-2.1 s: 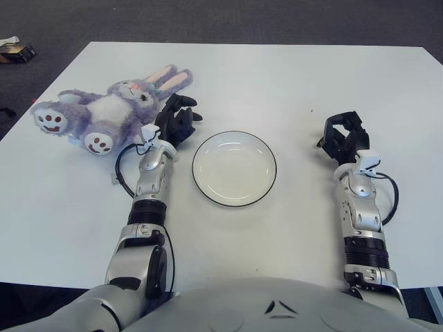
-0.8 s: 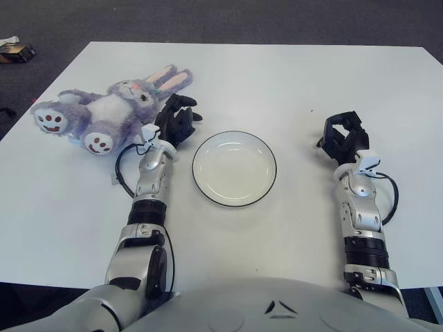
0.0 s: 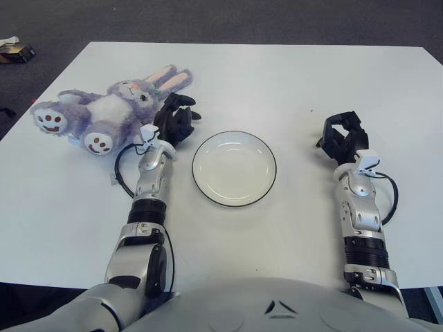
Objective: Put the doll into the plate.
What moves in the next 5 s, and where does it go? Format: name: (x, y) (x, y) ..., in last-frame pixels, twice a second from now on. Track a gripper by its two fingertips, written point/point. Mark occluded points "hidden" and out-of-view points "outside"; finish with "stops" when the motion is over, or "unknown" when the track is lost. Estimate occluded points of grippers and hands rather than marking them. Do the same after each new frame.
purple plush bunny doll: (109, 111) (109, 111) (107, 111) (107, 111) (104, 110) (100, 108) (99, 108) (98, 110) (95, 112) (89, 115) (86, 119)
left gripper: (189, 108)/(195, 102) (190, 107)/(193, 98) (190, 102)/(195, 94) (184, 89)/(188, 80) (175, 74)/(177, 62) (162, 60)/(161, 43) (152, 57)/(145, 35) (144, 61)/(132, 32) (134, 62)/(120, 30) (114, 60)/(95, 34) (112, 65)/(85, 43)
right gripper: (327, 122)/(328, 120) (325, 122)/(327, 120) (323, 119)/(325, 116) (332, 104)/(335, 102) (335, 95)/(339, 95) (331, 98)/(336, 99) (330, 100)/(335, 103) stops

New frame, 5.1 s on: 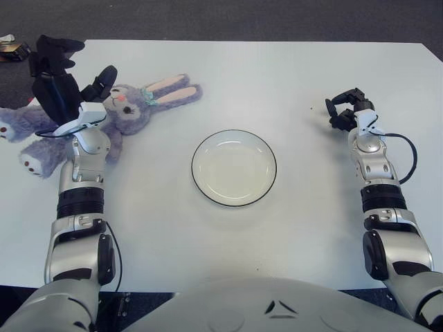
left gripper: (113, 66)/(84, 45) (124, 84)/(94, 54) (131, 100)/(104, 60) (130, 107)/(111, 59) (128, 111)/(119, 60) (127, 114)/(128, 64) (124, 118)/(127, 66) (124, 121)/(132, 70) (125, 124)/(135, 73) (127, 129)/(138, 81) (128, 130)/(138, 84)
right gripper: (327, 100)/(332, 102) (321, 98)/(326, 99) (314, 96)/(321, 97) stops

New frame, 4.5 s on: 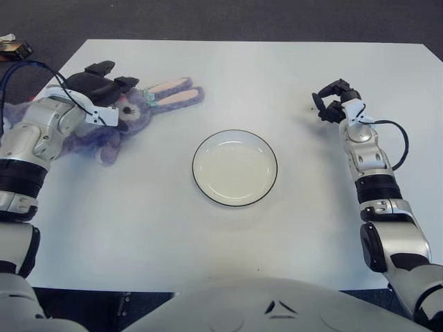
purple plush bunny doll: (86, 120) (86, 120) (85, 120) (86, 120) (90, 118) (98, 112) (107, 106) stops
left gripper: (127, 129)/(138, 81) (128, 130)/(138, 84) (128, 131)/(138, 87) (130, 131)/(140, 91) (139, 128)/(149, 96) (149, 126)/(158, 96) (160, 123)/(167, 95) (171, 121)/(177, 94) (181, 119)/(187, 92) (191, 117)/(197, 90) (197, 116)/(204, 91)

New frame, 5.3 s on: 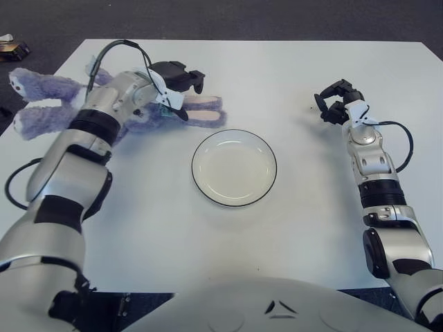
left gripper: (188, 119)/(199, 93) (161, 115)/(179, 75) (150, 113)/(166, 65) (145, 120)/(163, 69) (148, 124)/(163, 77) (149, 125)/(160, 80) (148, 128)/(158, 80) (148, 130)/(157, 81) (149, 131)/(157, 83) (150, 133)/(158, 85) (152, 133)/(160, 89)

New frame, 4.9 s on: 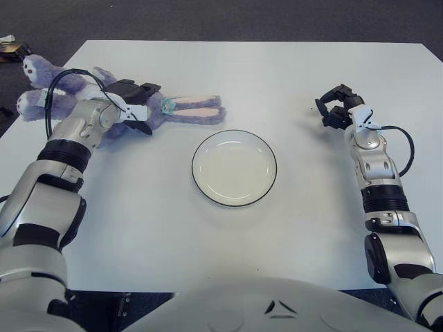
purple plush bunny doll: (112, 102) (113, 101) (112, 101) (110, 102) (110, 103) (115, 103) (123, 104) (130, 102) (147, 98) (168, 93) (181, 92)
left gripper: (152, 133)/(160, 89) (152, 132)/(161, 91) (152, 131)/(160, 91) (153, 129)/(156, 89) (153, 130)/(157, 90) (157, 131)/(162, 91) (164, 133)/(172, 95) (167, 134)/(179, 96) (179, 130)/(192, 93) (200, 124)/(211, 89) (210, 122)/(221, 86)
right gripper: (316, 100)/(320, 100) (317, 100)/(321, 100) (317, 100)/(321, 100) (317, 101)/(321, 101) (316, 101)/(321, 101) (315, 102)/(320, 102) (315, 102)/(319, 102) (314, 103)/(318, 103) (311, 104)/(316, 104) (307, 108)/(312, 107) (305, 110)/(309, 108)

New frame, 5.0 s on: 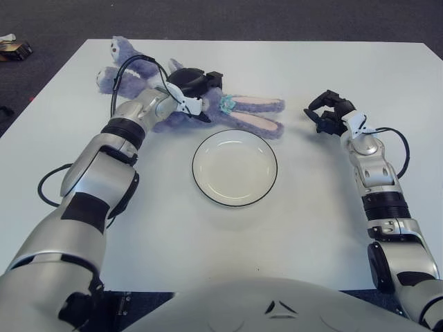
purple plush bunny doll: (181, 92) (193, 91) (205, 91) (214, 90) (217, 89) (220, 87) (222, 91) stops
left gripper: (210, 122)/(221, 86) (220, 121)/(232, 87) (230, 121)/(242, 87) (237, 119)/(249, 86) (239, 117)/(252, 82) (241, 114)/(254, 79) (244, 105)/(256, 67) (246, 99)/(256, 58) (243, 99)/(254, 56) (241, 100)/(252, 53) (242, 92)/(252, 35)
right gripper: (305, 110)/(309, 108) (302, 111)/(306, 109) (299, 113)/(303, 110) (298, 113)/(302, 110) (298, 112)/(303, 110) (299, 112)/(304, 109) (300, 111)/(306, 107) (301, 109)/(307, 105) (302, 106)/(308, 102) (303, 104)/(309, 99) (302, 102)/(308, 97)

